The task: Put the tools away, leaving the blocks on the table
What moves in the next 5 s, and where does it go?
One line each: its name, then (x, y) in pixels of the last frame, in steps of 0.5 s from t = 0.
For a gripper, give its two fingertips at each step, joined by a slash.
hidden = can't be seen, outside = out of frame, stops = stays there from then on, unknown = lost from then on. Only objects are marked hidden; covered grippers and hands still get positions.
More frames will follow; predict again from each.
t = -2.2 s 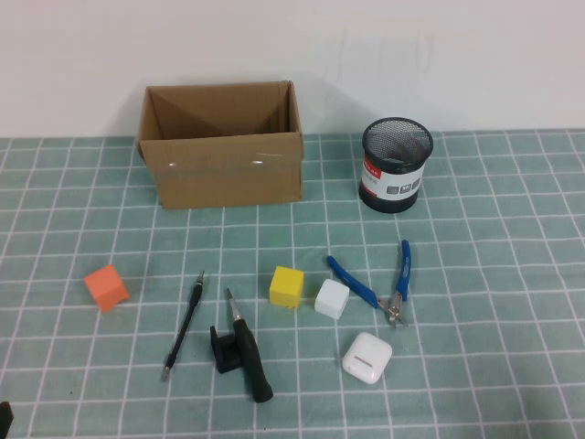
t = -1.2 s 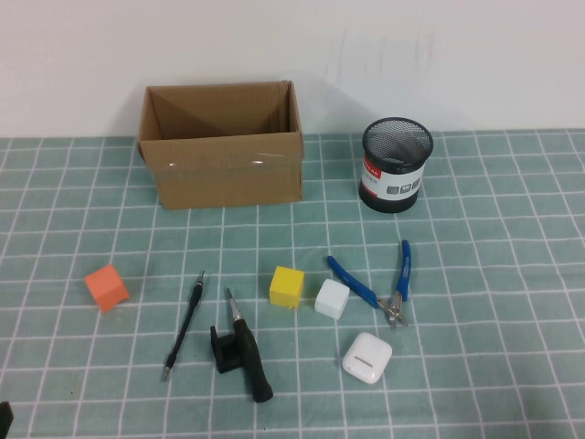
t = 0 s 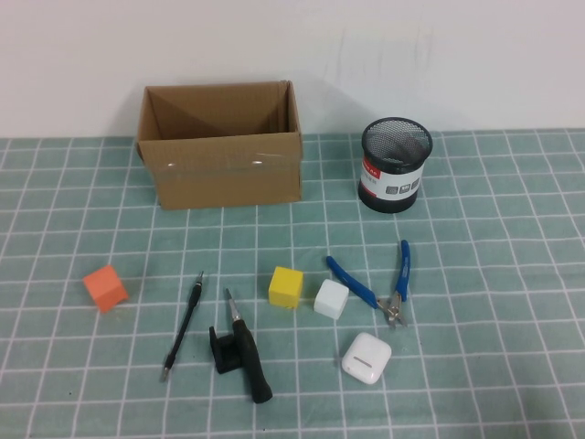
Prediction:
thin black precision screwdriver: (184, 326) (184, 326) (184, 326) (184, 326) (184, 326) (184, 326) (182, 327) (181, 313) (206, 220) (297, 153) (379, 94)
robot's left gripper: outside (45, 386)/(45, 386) (113, 308)/(113, 308) (202, 273)/(202, 273) (187, 291)/(206, 298) (183, 285)/(202, 292) (188, 291)/(203, 297) (193, 281)/(198, 283) (226, 176)/(231, 179) (288, 126)/(293, 129) (391, 37)/(397, 38)

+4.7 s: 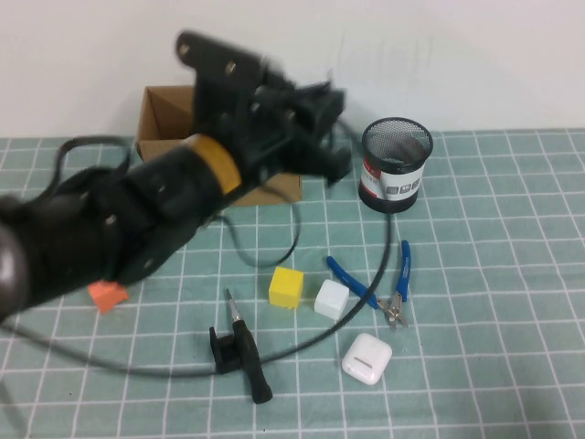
thin black precision screwdriver: (330, 128) (412, 71) (415, 99) (406, 117) (404, 123) (397, 136) (390, 150) (385, 161) stops
robot's left gripper: (331, 96)/(337, 98) (415, 31)/(420, 33) (421, 59)/(425, 61) (415, 77)/(420, 78) (416, 83)/(422, 86) (414, 86)/(421, 89) (418, 79)/(425, 83) (402, 85)/(403, 85) (336, 228)/(336, 228) (275, 338)/(276, 338) (268, 356)/(272, 358)

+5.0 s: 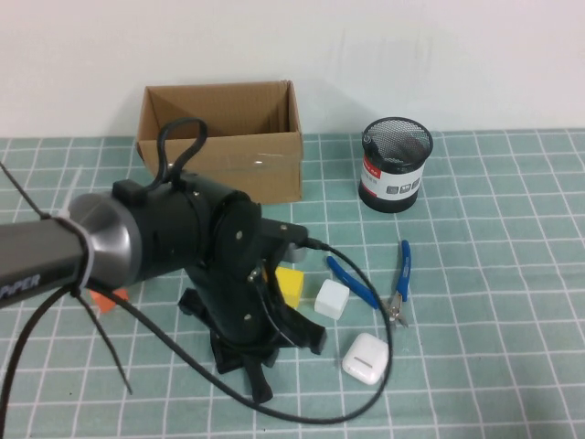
thick black-handled screwdriver: (249, 349) (249, 349) (248, 350) (240, 353) (239, 353) (247, 349) (239, 351) (242, 353) (250, 325) (281, 222) (365, 96)
small black plastic bracket: (225, 351) (225, 351) (224, 352) (218, 354) (215, 355) (215, 355) (211, 354) stops
robot's left gripper: (268, 356)/(272, 358) (250, 351)/(254, 352) (252, 355)/(256, 355) (237, 362)/(241, 363) (230, 361)/(237, 362) (238, 334)/(257, 338) (233, 342)/(253, 344) (234, 345)/(254, 349) (240, 345)/(254, 350) (275, 216)/(290, 224) (362, 96)/(378, 103)

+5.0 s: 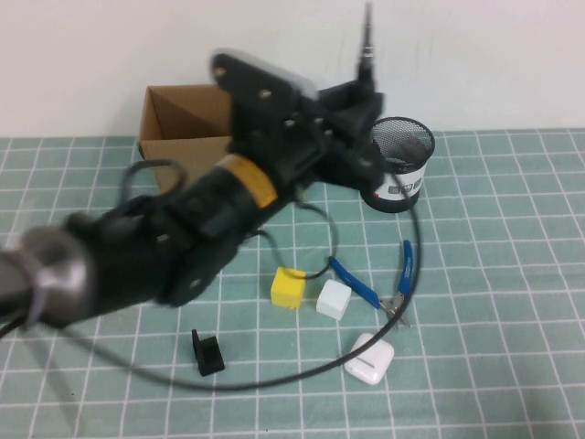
thick black-handled screwdriver: (365, 96) (425, 80) (417, 89) (410, 102) (405, 119) (399, 140) (397, 144) stops
robot's left gripper: (362, 96)/(378, 103) (422, 73)/(437, 79) (426, 92)/(440, 97) (408, 96)/(422, 100) (404, 112)/(417, 117) (401, 112)/(419, 119) (399, 106)/(418, 113) (397, 108)/(398, 109) (258, 210)/(259, 210) (130, 300)/(130, 301) (86, 324)/(87, 324)

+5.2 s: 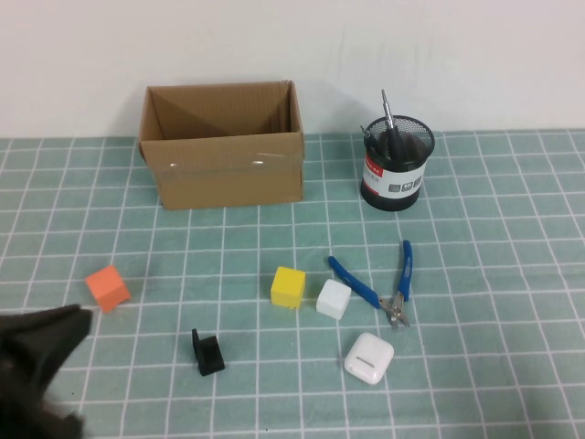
robot's left gripper: (84, 322)/(84, 323) outside outside stops
robot's right gripper: outside outside outside outside outside outside outside (566, 292)/(567, 292) (404, 227)/(413, 220) (375, 251)/(387, 237) (360, 250)/(371, 228)

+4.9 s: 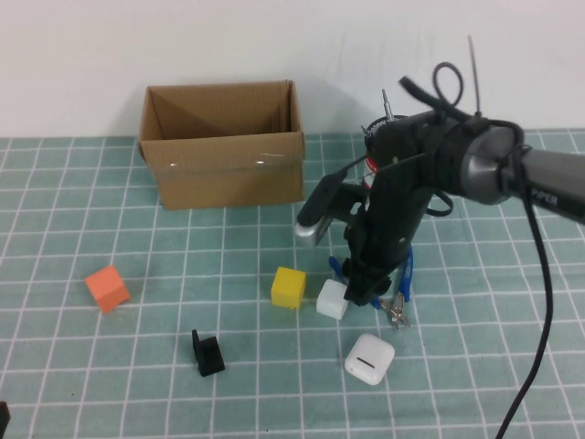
blue-handled pliers: (381, 286) (381, 286) (383, 287) (400, 252) (285, 100) (207, 64) (199, 70) (205, 96) hidden (210, 146) (210, 146)
robot's right gripper: (360, 257)/(370, 235) (355, 256)/(367, 235) (362, 257)/(366, 248) (397, 194)/(397, 194) outside outside outside outside outside outside outside

